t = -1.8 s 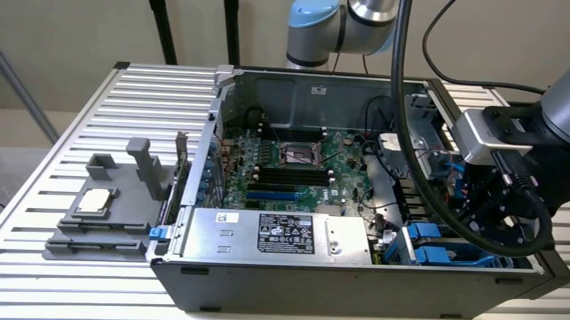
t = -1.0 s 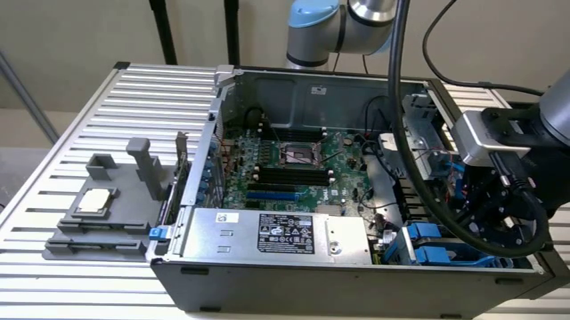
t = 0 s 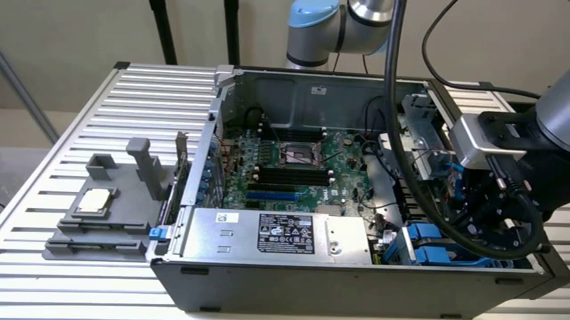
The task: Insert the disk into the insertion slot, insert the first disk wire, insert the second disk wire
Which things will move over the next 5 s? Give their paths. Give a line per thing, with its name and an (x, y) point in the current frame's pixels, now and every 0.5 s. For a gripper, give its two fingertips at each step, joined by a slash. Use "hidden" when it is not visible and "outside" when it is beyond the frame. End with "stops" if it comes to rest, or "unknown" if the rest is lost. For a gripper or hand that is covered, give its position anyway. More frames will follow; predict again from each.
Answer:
blue disk cable: (458, 199) (458, 199) (459, 197) (462, 195) (464, 195) (463, 195) (463, 195) (464, 194) (465, 193) stops
gripper: (466, 225)/(468, 229) (466, 225)/(468, 230) (467, 223)/(470, 229) (471, 214)/(476, 225) (465, 212)/(470, 224) (465, 212)/(470, 224) (465, 212)/(470, 224) (465, 212)/(470, 224) (464, 211)/(468, 223) (472, 199)/(477, 211) (474, 195)/(479, 206)

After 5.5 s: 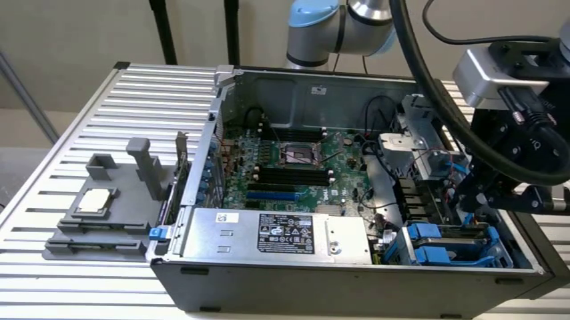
gripper: (471, 191)/(475, 202) (467, 189)/(472, 200) (469, 188)/(474, 199) (472, 189)/(477, 200) (475, 192)/(480, 203) (477, 194)/(482, 205) (476, 192)/(484, 208) (474, 195)/(482, 212) stops

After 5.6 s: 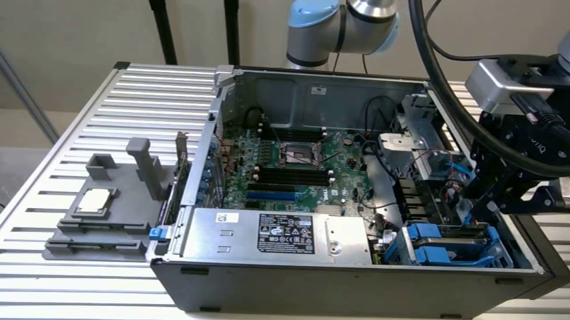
gripper: (476, 195)/(485, 211) (478, 196)/(483, 206) (479, 198)/(482, 204) (479, 198)/(482, 204) (477, 198)/(480, 204) (474, 196)/(480, 207) (472, 196)/(478, 207) (470, 196)/(476, 207) (472, 199)/(474, 204) (468, 203)/(471, 208) (464, 211)/(467, 216)

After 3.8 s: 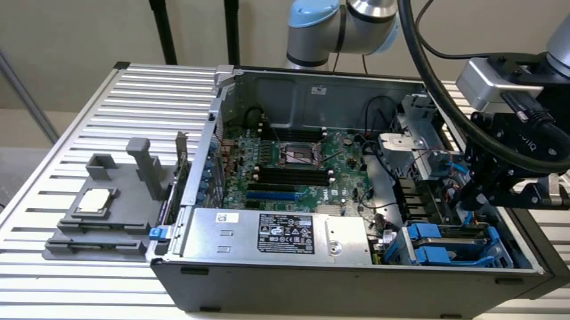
blue disk cable: (467, 189) (465, 191) (464, 193) (462, 196) (461, 196) (460, 197) (459, 198) stops
gripper: (471, 197)/(476, 206) (470, 200)/(472, 204) (466, 209)/(468, 214) (463, 214)/(465, 218) (463, 216)/(465, 221) (462, 218)/(464, 223) (460, 220)/(462, 225) stops

